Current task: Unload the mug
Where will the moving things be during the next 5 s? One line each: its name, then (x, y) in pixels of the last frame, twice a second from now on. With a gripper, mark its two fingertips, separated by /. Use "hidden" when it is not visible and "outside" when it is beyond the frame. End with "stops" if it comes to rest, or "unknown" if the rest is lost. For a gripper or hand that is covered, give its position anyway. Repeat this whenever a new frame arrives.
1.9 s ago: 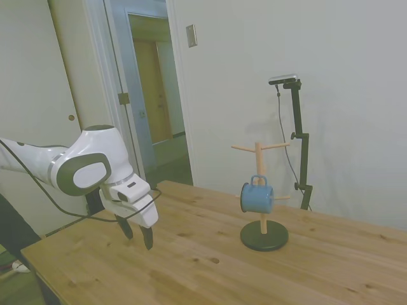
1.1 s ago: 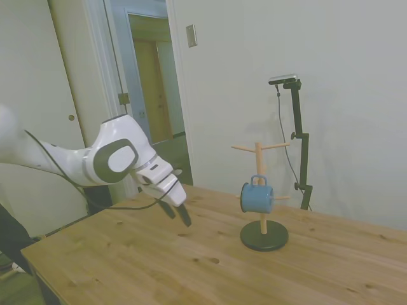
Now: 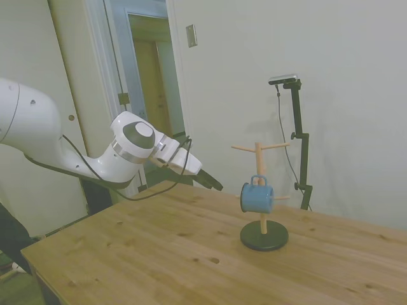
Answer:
blue enamel mug: (257, 197) (257, 197) (257, 197) (257, 197) (257, 197) (258, 197) (259, 197) (257, 196) (254, 194) (251, 193) (247, 191)
gripper: (221, 188)/(211, 186) (237, 194)/(229, 192) (250, 199)/(242, 197) (262, 205)/(254, 203) (267, 209)/(258, 206) (265, 208)/(259, 205) (263, 206)/(260, 205) (261, 203)/(261, 203) (259, 201)/(259, 201) (256, 196)/(256, 196) (252, 192)/(252, 192)

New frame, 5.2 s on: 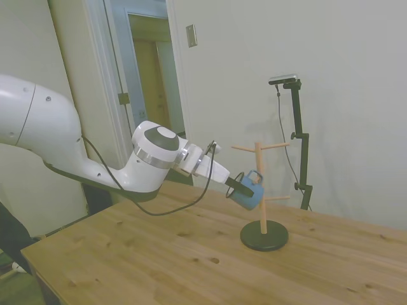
blue enamel mug: (245, 191) (243, 191) (240, 193) (229, 196) (209, 205) (188, 217) (167, 230) (168, 234) stops
gripper: (251, 193)/(251, 193) (249, 194)/(249, 194) (247, 197)/(247, 197) (240, 198)/(240, 198) (201, 213)/(201, 213) (172, 222)/(172, 222) (174, 235)/(174, 235) (176, 241)/(176, 241) (176, 242)/(176, 242) (177, 241)/(175, 239) (166, 229)/(158, 221)

